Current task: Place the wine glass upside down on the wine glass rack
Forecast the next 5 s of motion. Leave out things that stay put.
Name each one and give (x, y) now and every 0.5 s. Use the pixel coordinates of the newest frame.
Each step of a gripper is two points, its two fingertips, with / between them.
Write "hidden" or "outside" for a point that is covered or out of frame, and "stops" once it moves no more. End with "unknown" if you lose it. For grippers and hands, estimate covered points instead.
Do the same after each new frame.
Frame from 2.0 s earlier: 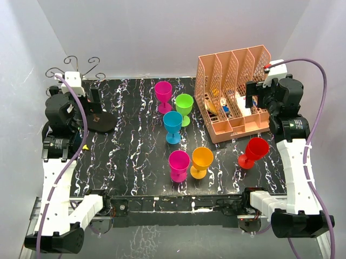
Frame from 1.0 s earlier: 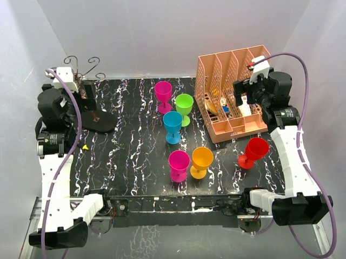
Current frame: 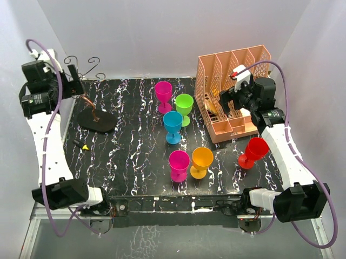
copper wire wine glass rack: (85, 98) (85, 98) (85, 98) (86, 98) (97, 97) (108, 98) (119, 99) (125, 100) (128, 102) (118, 102) (119, 102)
robot's left gripper: (61, 90)/(83, 85) (71, 94)/(90, 91) (74, 94)/(88, 93) (76, 94)/(89, 93) (86, 92)/(98, 90) (99, 94)/(111, 92) (109, 99)/(119, 98) (114, 103)/(122, 102) (116, 104)/(123, 103) (109, 100)/(115, 99) (98, 99)/(114, 98)
robot's right gripper: (219, 101)/(237, 90) (218, 104)/(236, 93) (217, 105)/(234, 95) (217, 107)/(233, 96) (216, 107)/(233, 96) (215, 108)/(231, 97) (208, 111)/(223, 99) (199, 114)/(212, 101) (191, 109)/(204, 96) (187, 103)/(200, 93) (188, 99)/(194, 96)

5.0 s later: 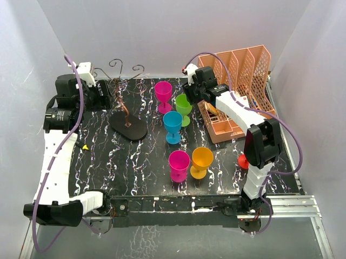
green plastic wine glass: (184, 109) (185, 107) (193, 68) (194, 47) (189, 44) (181, 44) (187, 44) (186, 48) (177, 47) (134, 32) (74, 29)
robot's left gripper: (98, 99)/(114, 98) (80, 90)/(105, 92) (79, 74)/(105, 79) (87, 54)/(112, 59) (100, 42)/(121, 46) (129, 44)/(145, 46) (159, 54)/(166, 55) (166, 56)/(166, 56) (156, 52)/(157, 52) (108, 36)/(109, 36) (36, 36)/(38, 36)
robot's right gripper: (188, 99)/(194, 95) (190, 97)/(191, 96) (201, 63)/(203, 62) (210, 32)/(212, 31) (200, 31)/(201, 30) (196, 32)/(198, 31) (205, 33)/(206, 32) (204, 36)/(205, 35) (201, 48)/(218, 35) (212, 47)/(236, 33) (208, 77)/(228, 65)

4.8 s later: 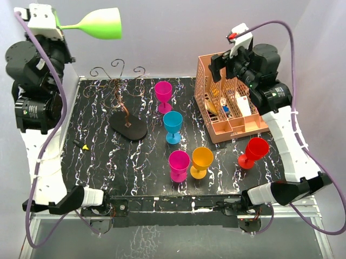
green plastic wine glass: (91, 25) (42, 38) (43, 64) (68, 79) (88, 87) (100, 90) (102, 91) (106, 89) (102, 87) stops
robot's left gripper: (61, 32)/(62, 32) (12, 48)/(14, 48) (23, 63)/(25, 63) (56, 71)/(57, 71) (77, 74)/(78, 75) (87, 74)/(87, 75) (91, 74)/(91, 75) (96, 72)/(96, 73) (92, 71)/(93, 72) (93, 69)/(93, 70) (99, 70)/(99, 70)
robot's right gripper: (209, 65)/(231, 53) (210, 88)/(228, 77) (216, 92)/(233, 83) (214, 94)/(231, 86) (213, 96)/(229, 87) (212, 97)/(228, 88) (211, 97)/(228, 88) stops

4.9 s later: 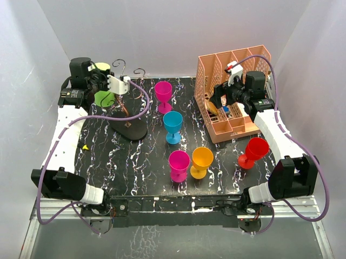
robot's left gripper: (98, 70)/(98, 71) (98, 64)/(98, 65) (96, 66)/(96, 67) (93, 68)/(94, 69) (93, 70)/(93, 72) (93, 72)/(94, 76) (89, 68)/(91, 76) (82, 65)/(91, 80) (74, 67)/(101, 77) (68, 73)/(96, 80) (70, 77)/(98, 84)
robot's right gripper: (210, 98)/(226, 90) (210, 99)/(225, 90) (210, 99)/(225, 90) (210, 100)/(225, 92) (210, 100)/(225, 92) (210, 101)/(225, 92) (210, 101)/(225, 92) (210, 101)/(224, 92) (193, 102)/(207, 90) (177, 112)/(184, 103) (177, 118)/(180, 114)

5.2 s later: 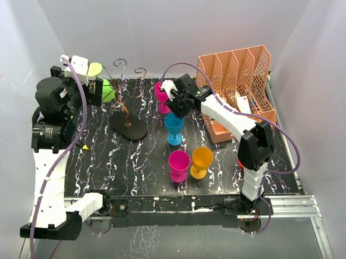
blue plastic wine glass: (174, 128) (171, 118) (182, 76) (178, 53) (174, 56) (169, 59) (169, 60) (169, 64) (168, 65) (168, 66) (159, 63)
robot's left gripper: (73, 79)/(100, 86) (73, 83)/(99, 90) (82, 76)/(108, 83) (105, 60)/(126, 66) (124, 59)/(141, 64) (134, 65)/(146, 65) (139, 66)/(147, 66) (143, 66)/(147, 66) (144, 67)/(147, 67) (145, 68)/(146, 68) (137, 64)/(138, 64)
robot's right gripper: (176, 116)/(179, 112) (176, 108)/(177, 107) (190, 68)/(191, 67) (192, 44)/(193, 43) (186, 43)/(188, 42) (183, 49)/(184, 48) (185, 50)/(187, 49) (184, 54)/(185, 53) (184, 55)/(185, 53) (184, 54)/(185, 53) (182, 61)/(196, 49)

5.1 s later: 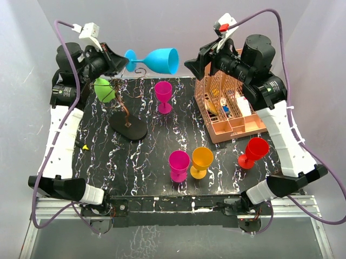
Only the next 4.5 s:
blue plastic wine glass: (154, 61) (107, 37) (87, 29) (100, 45) (107, 54) (112, 61) (114, 68) (117, 71) (118, 76) (120, 78)
robot's left gripper: (128, 59)/(129, 59) (81, 36)/(83, 36) (70, 23)/(71, 24) (90, 31)/(91, 32) (104, 43)/(104, 44) (106, 47)/(107, 48) (110, 54)/(110, 55) (112, 56)/(112, 57) (114, 62)/(114, 63) (117, 63)/(117, 64)
robot's right gripper: (185, 61)/(200, 48) (199, 74)/(216, 63) (217, 95)/(233, 88) (219, 95)/(235, 88) (218, 96)/(234, 89) stops

